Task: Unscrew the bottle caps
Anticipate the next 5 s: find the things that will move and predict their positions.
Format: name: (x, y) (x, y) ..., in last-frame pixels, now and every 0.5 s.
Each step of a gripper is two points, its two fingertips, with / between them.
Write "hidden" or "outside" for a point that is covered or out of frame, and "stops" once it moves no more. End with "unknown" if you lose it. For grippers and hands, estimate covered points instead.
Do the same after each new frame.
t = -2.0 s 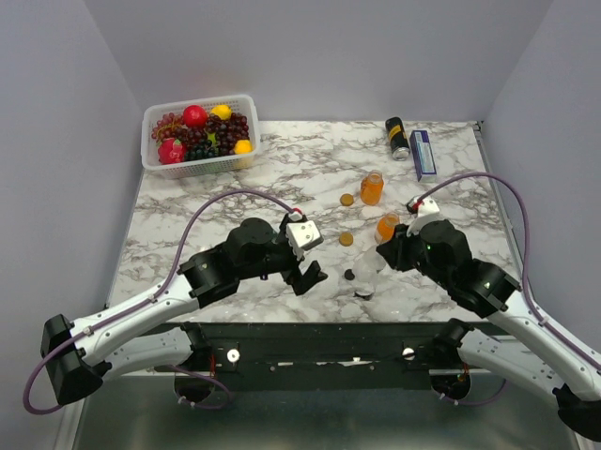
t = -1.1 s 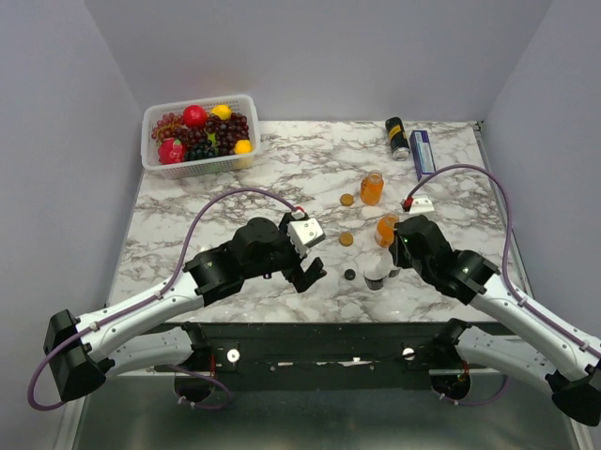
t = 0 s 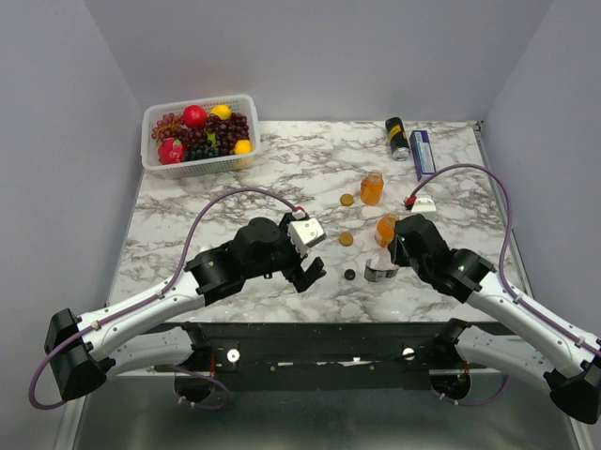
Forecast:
clear bottle with green label: hidden hidden hidden hidden hidden (273, 246) (273, 246) (273, 246) (278, 245) (290, 257) (306, 303)
robot's left gripper: (308, 242)/(326, 272) (308, 242)/(326, 272) (308, 243)/(326, 272) (309, 243)/(326, 273) (309, 243)/(326, 273) (254, 204)/(284, 218) (228, 198)/(261, 205) (234, 200)/(266, 208) (236, 201)/(268, 209) (252, 199)/(280, 214) (325, 279)/(321, 307)
robot's right gripper: (394, 245)/(401, 245) (395, 248)/(403, 248) (402, 245)/(409, 245) (397, 244)/(409, 243) (389, 244)/(416, 243) (355, 231)/(379, 220) (297, 273)/(316, 258) (293, 276)/(307, 264) (299, 273)/(307, 266) (322, 289)/(330, 281) (354, 330)/(357, 322)

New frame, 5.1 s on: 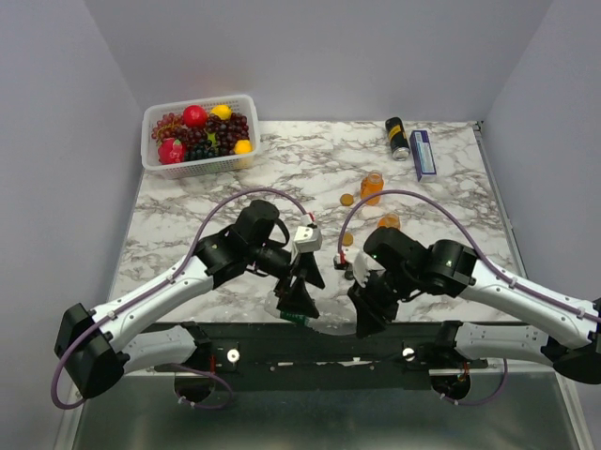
clear bottle with green label: (311, 316) (314, 308) (311, 294) (302, 268) (294, 248) (294, 246) (294, 245) (293, 244) (296, 249) (300, 261) (301, 260)
white bottle cap: hidden hidden hidden (342, 247) (332, 213) (330, 211) hidden hidden hidden (340, 231) (341, 225)
robot's left gripper: (325, 287)/(320, 315) (326, 306)/(321, 331) (326, 307)/(324, 321) (303, 253)/(312, 268) (291, 238)/(303, 252) (292, 237)/(304, 251) (292, 238)/(304, 252) (292, 237)/(303, 251) (296, 242)/(306, 257) (311, 261)/(315, 276) (314, 268)/(316, 283)
robot's right gripper: (359, 333)/(362, 324) (363, 326)/(367, 317) (359, 320)/(367, 301) (347, 252)/(367, 238) (336, 222)/(350, 217) (338, 209)/(351, 208) (327, 205)/(340, 205) (323, 201)/(330, 201) (325, 206)/(330, 204) (333, 228)/(335, 219) (338, 238)/(340, 229)

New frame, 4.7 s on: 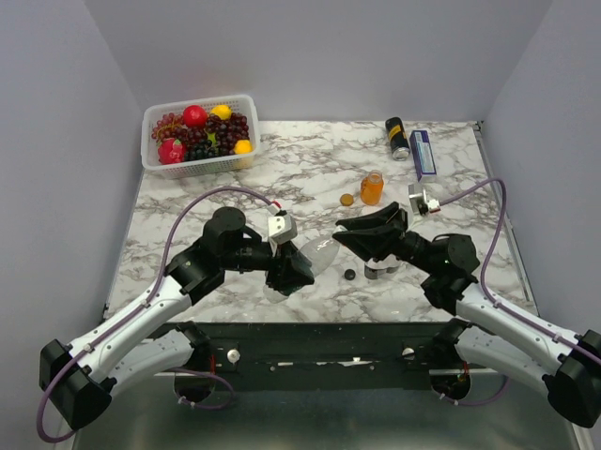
clear bottle with green label: (301, 265) (301, 258) (301, 250) (298, 246) (295, 244) (297, 248) (299, 258) (304, 266) (303, 258) (294, 244) (291, 241)
white bottle cap: (340, 231) (341, 222) (342, 213) hidden hidden hidden (334, 224) (341, 235) (338, 227) (325, 209) (320, 206)
robot's left gripper: (313, 266)/(316, 281) (313, 266)/(317, 280) (304, 248)/(312, 262) (298, 244)/(308, 256) (295, 245)/(306, 258) (296, 245)/(307, 257) (306, 259)/(312, 273) (314, 276)/(314, 290) (310, 258)/(314, 272) (296, 242)/(306, 255) (288, 239)/(300, 251)
robot's right gripper: (333, 234)/(335, 224) (341, 237)/(345, 227) (343, 227)/(353, 219) (327, 215)/(338, 212) (321, 212)/(329, 211) (322, 209)/(327, 208) (333, 230)/(334, 222) (341, 251)/(341, 239) (346, 255)/(349, 231) (342, 221)/(351, 210) (321, 215)/(332, 212)

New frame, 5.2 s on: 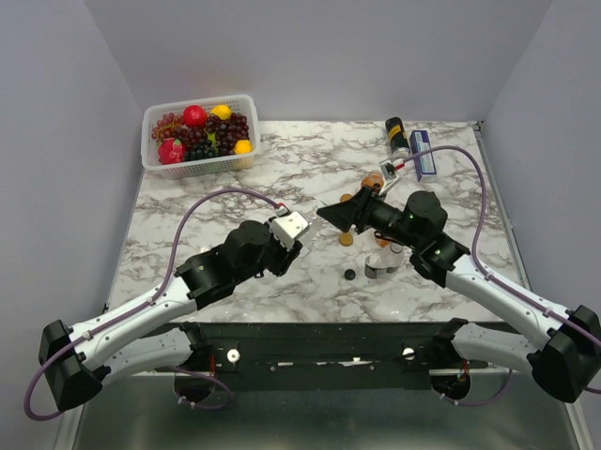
clear bottle with green label: (291, 241) (291, 241) (292, 243) (297, 251) (302, 252) (295, 240) (285, 230) (273, 220) stops
white bottle cap: (320, 205) hidden hidden hidden (343, 210) (359, 194) hidden hidden hidden hidden hidden
robot's left gripper: (288, 240)/(300, 252) (288, 242)/(299, 254) (290, 242)/(301, 255) (304, 252)/(310, 266) (318, 266)/(319, 279) (308, 253)/(313, 264) (271, 219)/(284, 227) stops
robot's right gripper: (319, 209)/(329, 207) (313, 205)/(320, 204) (312, 203)/(316, 201) (322, 214)/(325, 207) (339, 224)/(342, 214) (354, 199)/(361, 191) (345, 191)/(355, 187) (341, 209)/(350, 206) (342, 216)/(351, 214) (342, 217)/(354, 214) (340, 217)/(357, 213)

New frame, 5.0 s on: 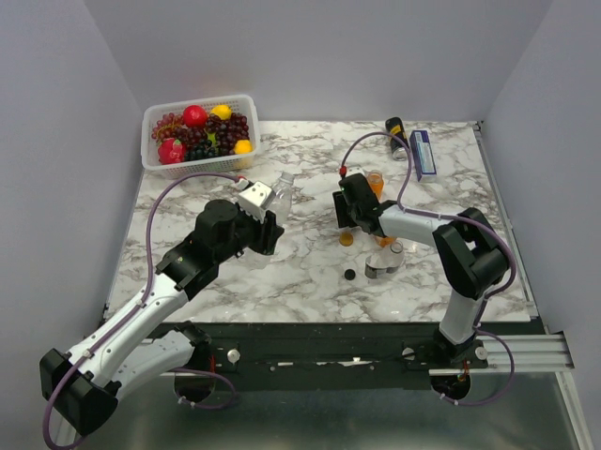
clear bottle with green label: (272, 219) (279, 225) (298, 244) (301, 250) (301, 250) (303, 249) (327, 231) (375, 196) stops
robot's left gripper: (271, 221)/(284, 229) (280, 225)/(291, 234) (302, 243)/(309, 256) (307, 251)/(313, 264) (306, 251)/(313, 265) (302, 244)/(316, 273) (285, 229)/(306, 258) (276, 221)/(300, 248) stops
robot's right gripper: (341, 218)/(357, 214) (337, 190)/(359, 184) (336, 207)/(346, 194) (328, 220)/(335, 208) (329, 219)/(332, 215) (330, 221)/(332, 217) (348, 201)/(352, 198) (388, 176)/(396, 174) (385, 177)/(393, 176) stops

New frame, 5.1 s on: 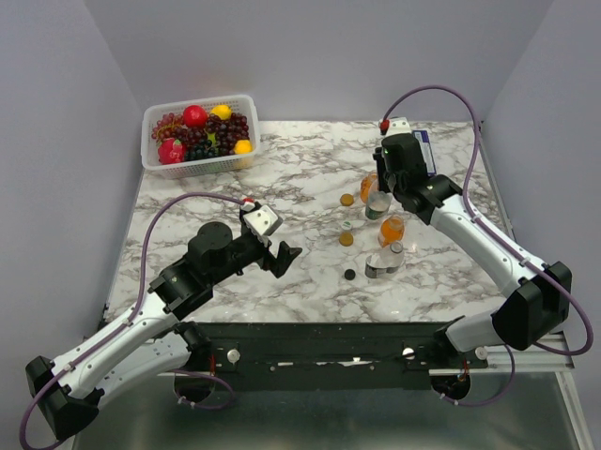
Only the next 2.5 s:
robot's left gripper: (278, 223)/(302, 248) (278, 223)/(302, 249) (278, 223)/(302, 249) (267, 218)/(295, 240) (211, 199)/(246, 202) unknown
robot's right gripper: (383, 174)/(391, 173) (377, 178)/(398, 175) (377, 178)/(402, 174) (384, 173)/(416, 170) (417, 193)/(448, 195) unknown

